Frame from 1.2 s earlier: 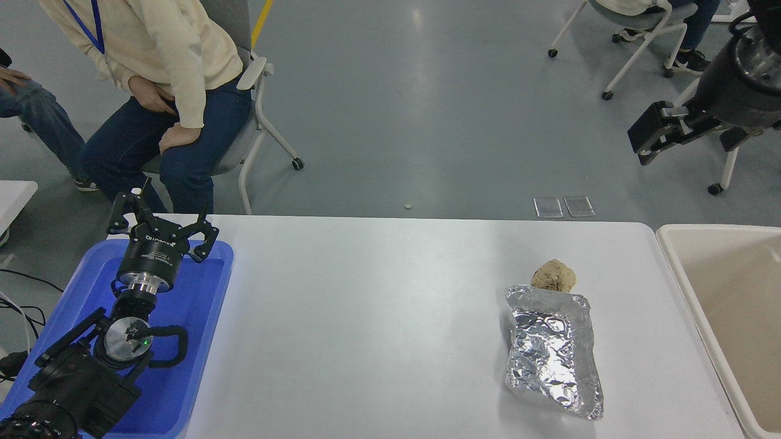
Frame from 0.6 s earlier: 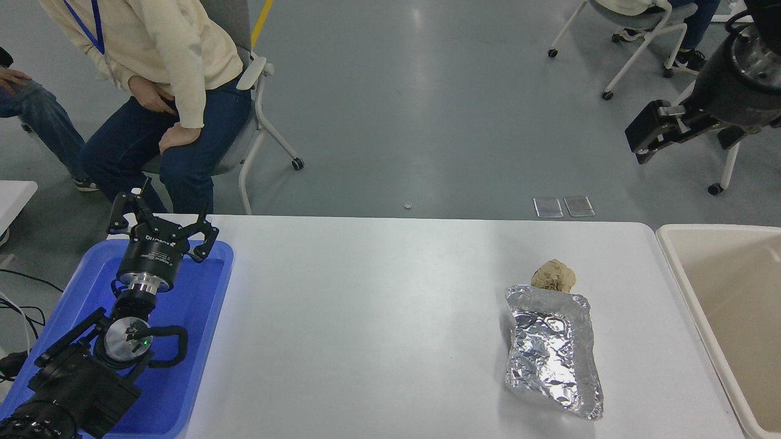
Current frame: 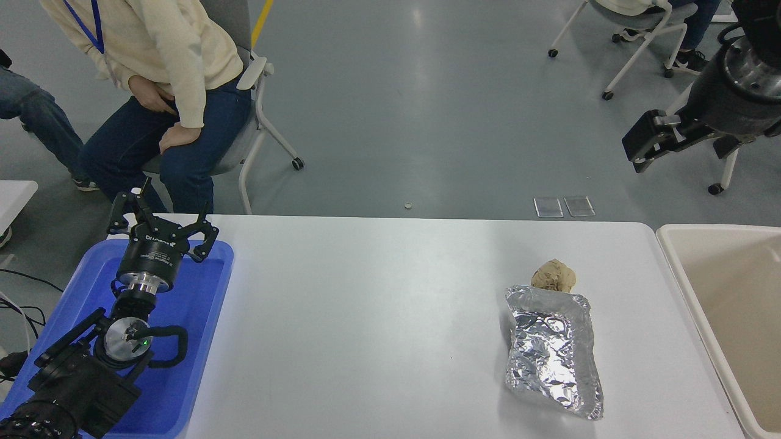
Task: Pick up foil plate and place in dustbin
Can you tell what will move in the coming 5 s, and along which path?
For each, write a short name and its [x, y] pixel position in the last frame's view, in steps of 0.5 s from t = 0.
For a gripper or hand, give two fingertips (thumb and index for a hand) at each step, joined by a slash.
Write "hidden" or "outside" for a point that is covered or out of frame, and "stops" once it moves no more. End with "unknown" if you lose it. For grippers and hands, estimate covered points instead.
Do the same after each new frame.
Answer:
silver foil plate: [553, 350] [553, 350] [553, 350] [553, 350] [553, 350] [553, 350] [556, 351] [555, 353] [577, 317] [595, 223] [613, 150]
left hand: [172, 98]/[176, 113] [172, 98]/[176, 113] [171, 99]/[176, 114] [171, 99]/[176, 115] [173, 99]/[176, 115] [131, 76]/[127, 88] outside outside outside outside outside
right hand: [164, 137]/[160, 152] [164, 137]/[160, 152] [164, 137]/[160, 152] [164, 137]/[160, 153] [164, 136]/[162, 155] [128, 95]/[123, 111] outside outside outside outside [9, 11]/[0, 21]
robot's right gripper: [644, 162]/[721, 150] [639, 201]/[712, 190] [620, 275]/[685, 268] [587, 300]/[644, 297] [585, 324]/[638, 327] [584, 357]/[628, 363] [593, 369]/[596, 369] [587, 375]/[587, 375] [616, 346]/[616, 346] [641, 227]/[641, 227] [661, 156]/[661, 156]

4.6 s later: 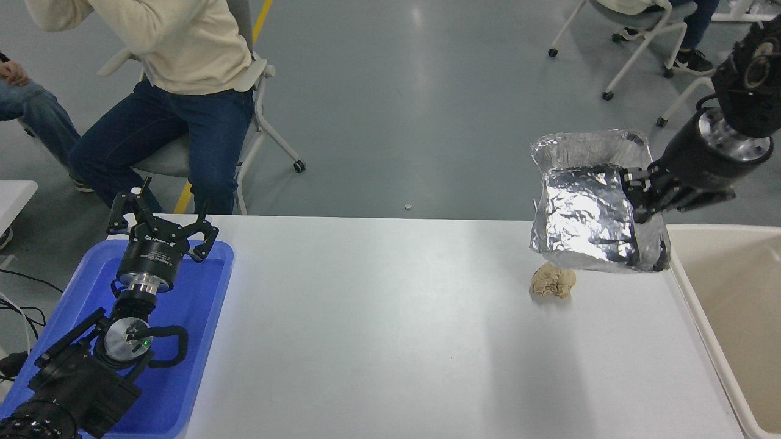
silver foil plate: [598, 202] [616, 139] [700, 185] [770, 234] [774, 280] [777, 289] [775, 299] [770, 321] hidden hidden hidden
left hand: outside outside outside [119, 107]/[115, 118] [119, 102]/[116, 113] [105, 95]/[103, 106] outside outside [127, 136]/[99, 144] [121, 139]/[87, 143] [158, 161]/[143, 173]
right hand: outside [9, 11]/[0, 21] [63, 67]/[54, 82] [108, 112]/[97, 131] [112, 105]/[100, 123] [115, 89]/[124, 104] outside outside [183, 141]/[188, 162] [179, 141]/[186, 160] [186, 134]/[189, 150]
second person's hand: [26, 73]/[24, 83] [26, 76]/[24, 87] outside outside outside [33, 83]/[27, 100] [32, 83]/[25, 99] stops
robot's right gripper: [643, 208]/[643, 208] [664, 153]/[664, 153] [772, 179]/[772, 179] outside outside outside outside outside outside [754, 289]/outside [674, 237]/[749, 232]

